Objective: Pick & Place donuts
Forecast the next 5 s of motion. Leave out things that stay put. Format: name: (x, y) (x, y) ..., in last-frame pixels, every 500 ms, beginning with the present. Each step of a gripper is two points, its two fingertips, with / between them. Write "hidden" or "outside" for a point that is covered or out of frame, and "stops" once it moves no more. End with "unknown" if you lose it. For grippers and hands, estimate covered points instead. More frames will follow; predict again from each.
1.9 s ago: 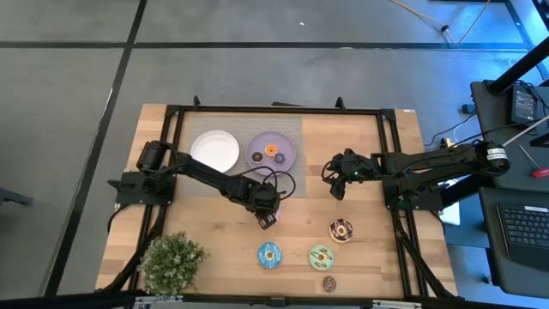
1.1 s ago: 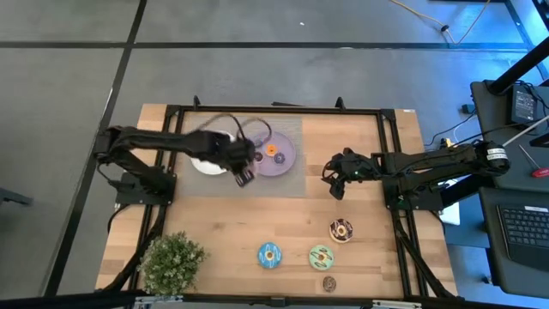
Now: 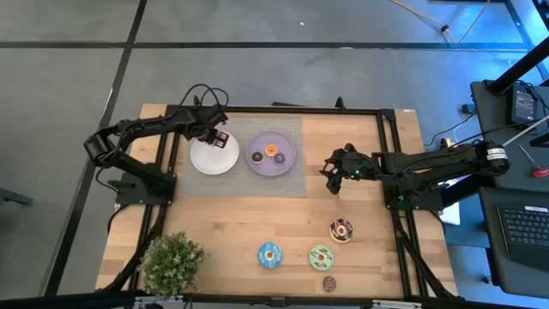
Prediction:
robot's left gripper: (206, 135)/(209, 136) (210, 136)/(214, 137) (207, 137)/(213, 140) (204, 138)/(214, 142) (202, 137)/(215, 141) (236, 138)/(245, 146) (260, 192)/(260, 205) (265, 218)/(266, 233) (270, 234)/(269, 249) (271, 239)/(270, 254) (271, 242)/(270, 257)

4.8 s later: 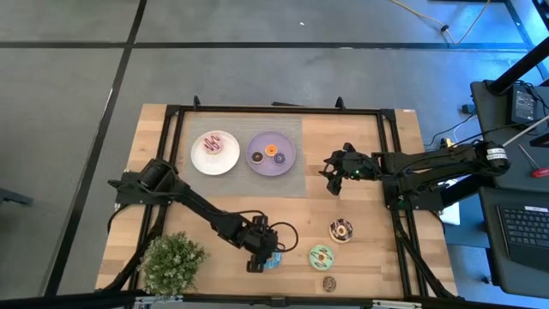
blue sprinkled donut: (269, 255) (269, 255) (269, 255) (268, 244) (263, 218) (248, 183) (237, 164) (228, 150) stops
robot's left gripper: (269, 241)/(268, 256) (273, 242)/(271, 258) (270, 241)/(269, 252) (271, 243)/(271, 250) (262, 208)/(263, 213) (220, 148)/(223, 151) (223, 144)/(226, 146) (221, 145)/(224, 147) (223, 147)/(225, 149) (223, 147)/(229, 151) (225, 143)/(232, 148)
robot's right gripper: (319, 172)/(324, 162) (319, 172)/(324, 162) (319, 172)/(324, 162) (319, 172)/(324, 162) (320, 172)/(324, 162) (320, 171)/(325, 160) (321, 167)/(326, 157) (322, 161)/(328, 151) stops

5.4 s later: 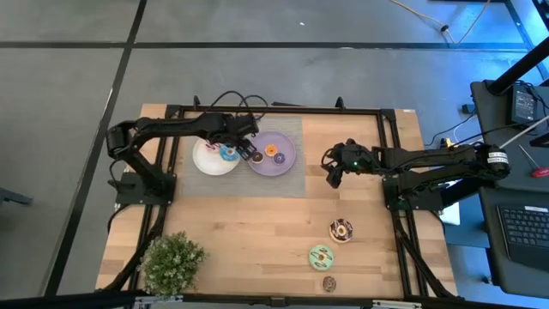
large chocolate striped donut: (341, 230) (341, 230) (341, 230) (341, 230) (341, 230) (338, 229) (329, 220) (316, 203) (306, 189) stops
robot's left gripper: (236, 137)/(243, 144) (280, 158)/(284, 167) (288, 164)/(291, 173) (288, 166)/(291, 175) (288, 169)/(291, 178) (287, 170)/(291, 179) (291, 177)/(291, 188) (292, 178)/(289, 190) (295, 177)/(291, 186) (296, 182)/(292, 191) (295, 184)/(293, 188)
robot's right gripper: (321, 166)/(327, 156) (337, 189)/(343, 180) (345, 219)/(353, 211) (344, 229)/(351, 220) (340, 231)/(347, 222) (343, 229)/(345, 225) (326, 214)/(327, 211) (309, 188)/(309, 186) (306, 190)/(306, 187) (303, 188)/(304, 186) (301, 186)/(302, 183)

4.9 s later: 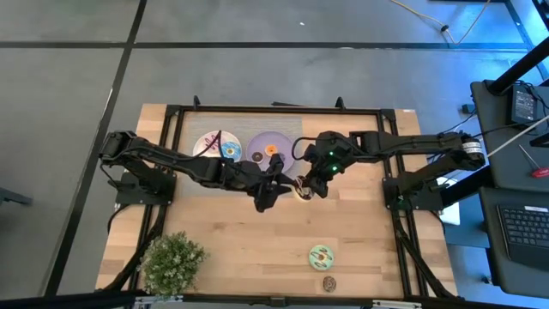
large chocolate striped donut: (304, 188) (303, 187) (301, 183) (286, 174) (247, 154) (227, 153) (208, 152) (200, 150) (201, 148) (202, 147) (205, 146)
robot's left gripper: (295, 184)/(292, 189) (294, 184)/(293, 185) (292, 182)/(292, 182) (283, 173)/(283, 173) (228, 148)/(228, 148) (207, 145)/(207, 145) (198, 150)/(199, 150) (197, 150)/(197, 151) (195, 146)/(195, 146) (198, 149)/(200, 150) (199, 152)/(203, 153)
robot's right gripper: (301, 186)/(302, 184) (300, 185)/(301, 182) (303, 181)/(304, 174) (313, 161)/(316, 153) (315, 150)/(320, 142) stops

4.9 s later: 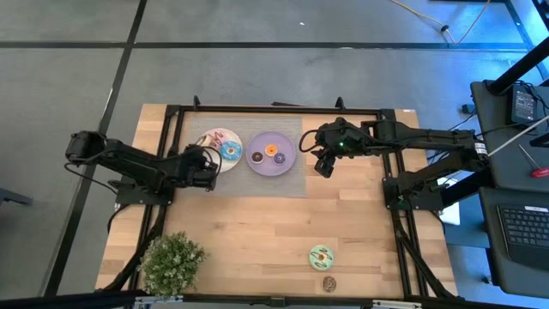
green striped donut: (321, 257) (321, 257) (321, 257) (321, 257) (321, 257) (321, 257) (321, 256) (321, 255) (322, 254) (314, 232) (302, 194)
robot's left gripper: (198, 149)/(201, 150) (198, 152)/(205, 156) (199, 155)/(210, 160) (223, 146)/(233, 152) (246, 154)/(254, 162) (254, 160)/(261, 168) (257, 166)/(263, 174) (258, 177)/(263, 187) (258, 178)/(263, 189) (262, 176)/(265, 187) (265, 174)/(268, 186)
robot's right gripper: (312, 153)/(316, 144) (312, 153)/(316, 144) (312, 153)/(316, 144) (314, 170)/(316, 161) (315, 210)/(314, 200) (324, 237)/(320, 227) (315, 252)/(313, 242) (321, 255)/(320, 245) (322, 252)/(322, 248) (319, 226)/(319, 224) (302, 182)/(303, 179)

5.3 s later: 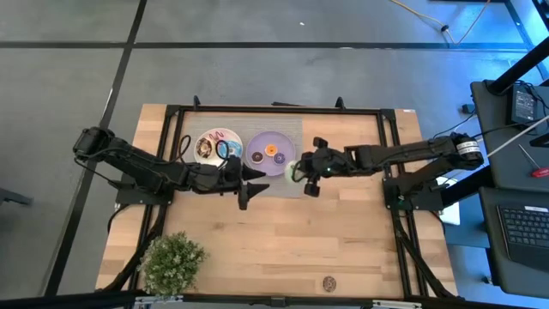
green striped donut: (295, 172) (293, 160) (292, 152) (291, 152) (290, 152) (289, 152) (279, 151) (246, 154) (219, 157) stops
robot's left gripper: (266, 175)/(269, 185) (264, 150)/(271, 162) (281, 154)/(288, 166) (279, 151)/(286, 160) (281, 152)/(284, 156) (282, 154)/(282, 154) (275, 151)/(276, 152) (233, 152)/(233, 152) (215, 160)/(215, 160) (210, 162)/(210, 162) (209, 162)/(211, 163)
robot's right gripper: (296, 168)/(297, 166) (294, 159)/(295, 156) (292, 150)/(294, 148) (291, 149)/(292, 147) (290, 151)/(291, 148) (289, 152)/(290, 150) (298, 142)/(305, 130) (317, 136)/(325, 123) (306, 144)/(313, 132) stops

